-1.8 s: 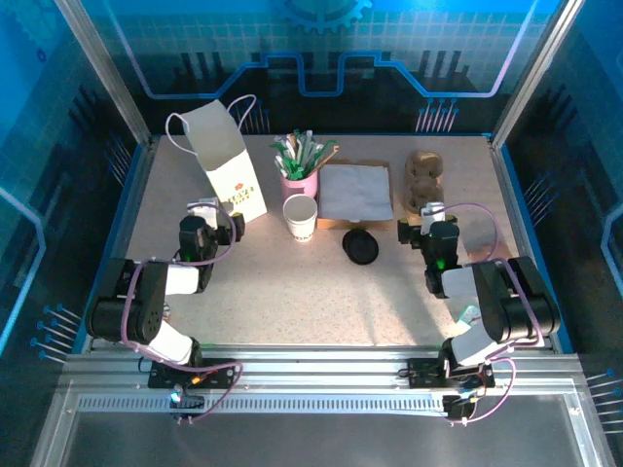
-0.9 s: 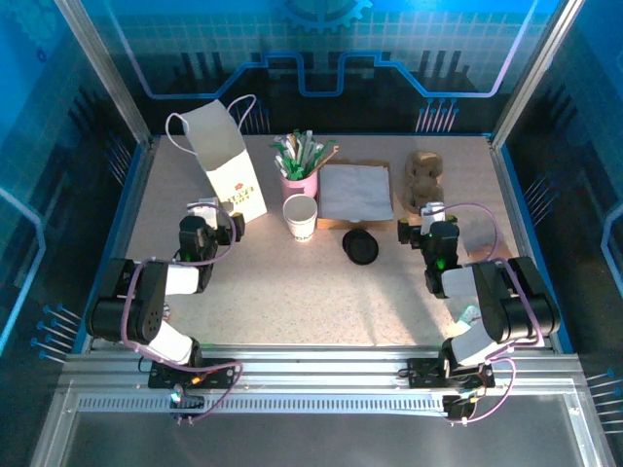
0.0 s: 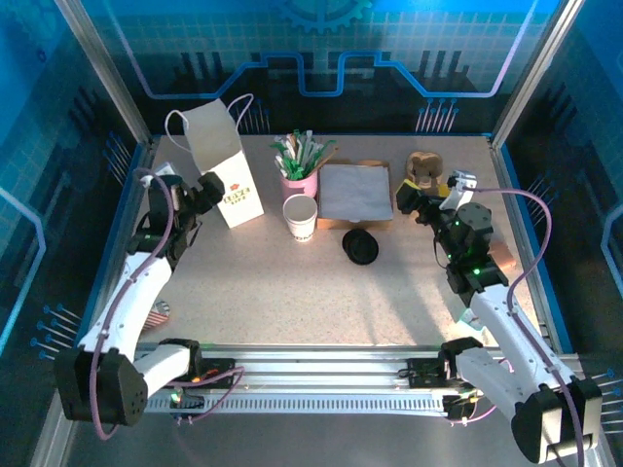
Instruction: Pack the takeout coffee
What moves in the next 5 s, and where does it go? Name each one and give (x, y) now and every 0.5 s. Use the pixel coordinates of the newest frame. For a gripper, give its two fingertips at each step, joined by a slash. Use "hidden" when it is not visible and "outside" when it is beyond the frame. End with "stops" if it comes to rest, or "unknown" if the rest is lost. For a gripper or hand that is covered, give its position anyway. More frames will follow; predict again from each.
robot's left gripper: (183, 199)/(212, 180) (200, 212)/(226, 192) (240, 227)/(269, 213) (264, 221)/(287, 211) (273, 220)/(289, 215) (278, 215)/(289, 212) (281, 213)/(287, 211) (282, 214)/(285, 213) (283, 212)/(283, 212) (282, 218)/(282, 217) (281, 220)/(281, 220)
robot's right gripper: (407, 181)/(439, 186) (374, 196)/(407, 195) (362, 223)/(397, 218) (360, 240)/(395, 231) (361, 249)/(396, 237) (361, 255)/(396, 240) (360, 257)/(395, 241) (360, 258)/(395, 241) (360, 259)/(395, 241) (333, 248)/(364, 244) (326, 231)/(347, 244)

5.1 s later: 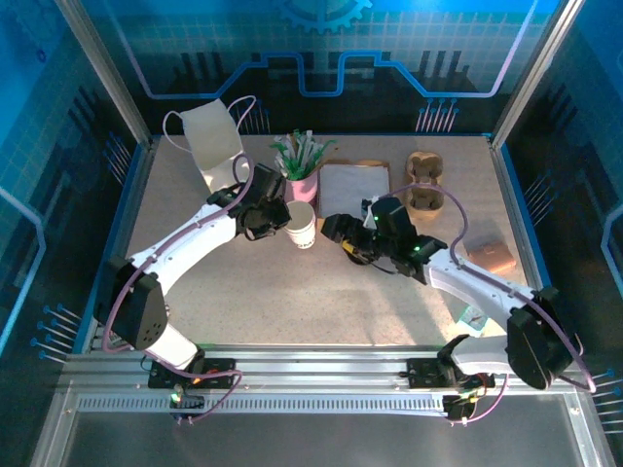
black paper cup: (300, 222) (299, 223) (299, 222) (298, 221) (298, 219) (296, 208) (294, 194) (298, 233) (306, 278) (311, 293) (315, 292)
robot's left gripper: (281, 221)/(281, 221) (280, 220)/(280, 220) (278, 222)/(279, 222) (278, 224)/(279, 224) (279, 220)/(280, 220) (280, 200)/(280, 200) (275, 187)/(275, 187) (275, 230)/(275, 230) (283, 285)/(283, 285) (294, 289)/(295, 289) (281, 288)/(306, 288)
robot's right gripper: (323, 229)/(343, 243) (313, 228)/(329, 246) (309, 228)/(324, 246) (309, 231)/(325, 248) (310, 232)/(326, 249) (310, 233)/(327, 250) (309, 222)/(330, 237) (343, 221)/(375, 230) (354, 244)/(388, 246) (353, 255)/(385, 254) (353, 253)/(383, 250)

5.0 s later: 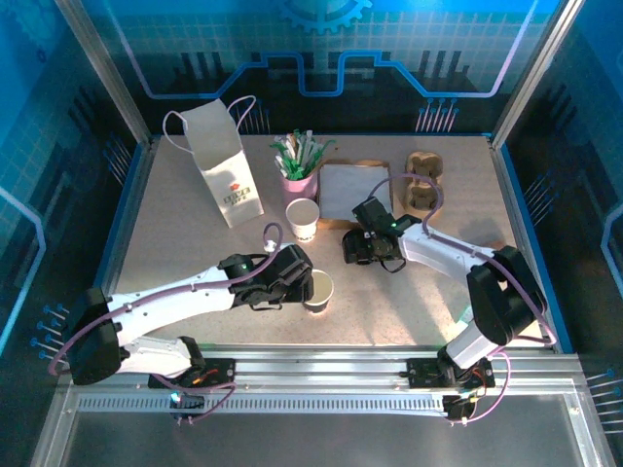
black cup lid: (361, 248) (361, 248) (361, 248) (361, 248) (363, 248) (365, 248) (352, 253) (331, 265) (318, 281) (315, 287) (315, 287)
robot's left gripper: (282, 288)/(305, 288) (266, 273)/(297, 273) (257, 271)/(290, 271) (255, 270)/(287, 270) (254, 268)/(286, 269) (247, 263)/(282, 265) (223, 262)/(261, 260) (217, 266)/(255, 263) (214, 268)/(252, 265) stops
robot's right gripper: (353, 253)/(383, 250) (353, 253)/(380, 249) (352, 252)/(377, 247) (354, 251)/(376, 247) (357, 251)/(376, 247) (360, 252)/(378, 247) (350, 254)/(369, 247) (333, 270)/(350, 258) (316, 290)/(331, 276) (312, 293)/(327, 279) (313, 294)/(328, 278)

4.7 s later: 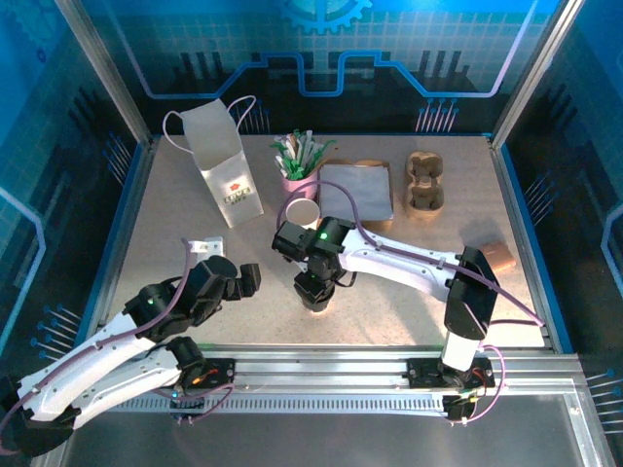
black paper cup: (314, 291) (316, 290) (317, 290) (337, 281) (386, 256) (426, 245) stops
black cup lid: (314, 288) (316, 287) (317, 285) (337, 275) (387, 251) (428, 239) stops
robot's left gripper: (214, 271)/(252, 268) (214, 272)/(251, 270) (213, 274)/(250, 270) (213, 274)/(251, 270) (223, 270)/(260, 268) (237, 262)/(274, 263) (238, 260)/(275, 262) (237, 260)/(274, 262) (231, 249)/(268, 249) (216, 252)/(252, 247) (209, 256)/(246, 254)
robot's right gripper: (313, 294)/(328, 279) (312, 294)/(328, 279) (315, 292)/(330, 277) (331, 285)/(347, 271) (384, 255)/(403, 247) (423, 239)/(444, 238) (421, 239)/(444, 239) (417, 235)/(447, 234) (384, 217)/(417, 211) (346, 245)/(375, 235) (344, 245)/(371, 237)

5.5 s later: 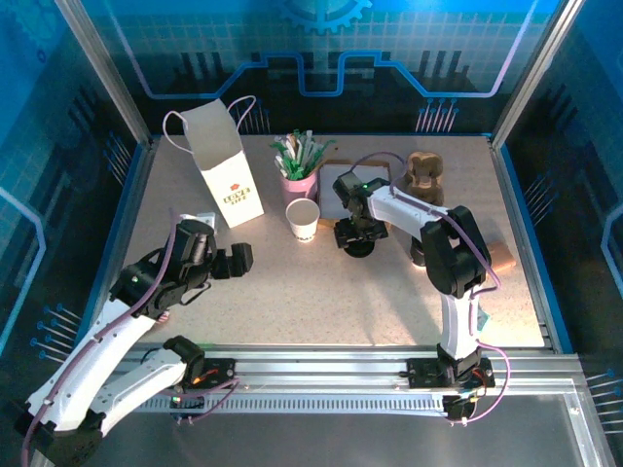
black cup lid: (358, 243) (358, 243) (359, 244) (342, 232) (317, 215) (305, 210) stops
robot's right gripper: (346, 244)/(373, 238) (348, 246)/(373, 241) (350, 247)/(371, 243) (340, 242)/(360, 236) (305, 211)/(325, 204) (296, 213)/(315, 205) (297, 217)/(317, 207) stops

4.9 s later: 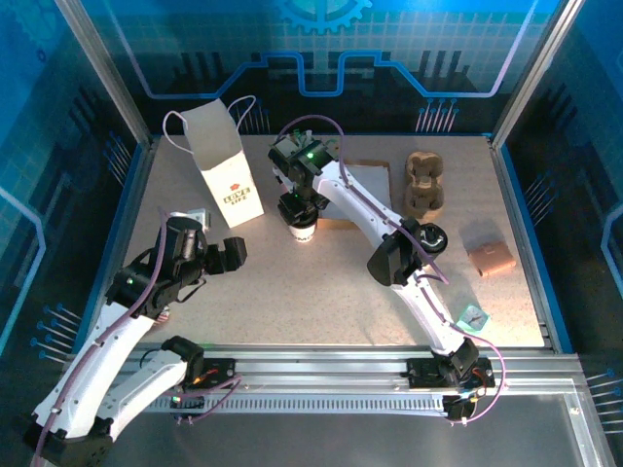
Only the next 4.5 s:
white paper cup: (302, 221) (302, 221) (302, 221) (300, 223) (299, 224) (299, 224) (299, 224) (301, 232) (319, 246) (343, 253)
black cup lid: (302, 213) (302, 212) (301, 212) (299, 213) (298, 214) (298, 214) (298, 214) (300, 222) (318, 236) (342, 242)
robot's right gripper: (293, 220)/(313, 208) (293, 219)/(313, 207) (293, 219)/(313, 207) (290, 221)/(310, 210) (290, 223)/(309, 211) (291, 225)/(309, 213) (290, 223)/(308, 212) (294, 230)/(311, 219) (310, 241)/(327, 229) (336, 249)/(354, 237)

